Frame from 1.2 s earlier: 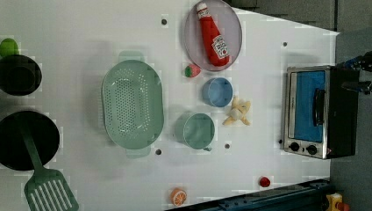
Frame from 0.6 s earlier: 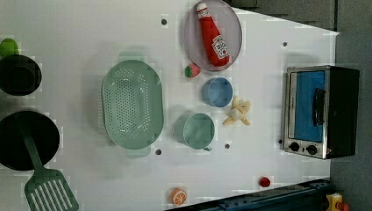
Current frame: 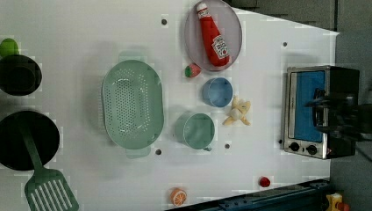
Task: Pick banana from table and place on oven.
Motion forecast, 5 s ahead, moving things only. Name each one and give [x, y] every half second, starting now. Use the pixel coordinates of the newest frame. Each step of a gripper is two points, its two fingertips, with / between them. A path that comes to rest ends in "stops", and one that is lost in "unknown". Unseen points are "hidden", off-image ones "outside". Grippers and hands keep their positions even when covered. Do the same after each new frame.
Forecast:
plush peeled banana: [237, 112] [237, 112] [237, 112] [237, 112] [246, 109] [264, 102] [299, 96] hidden hidden hidden hidden
black robot gripper: [305, 105]/[316, 128] [259, 107]/[273, 127] [244, 103]/[258, 121] [229, 110]/[239, 122] [231, 117]/[237, 122] [247, 111]/[253, 116] [281, 106]/[287, 111] outside outside outside outside

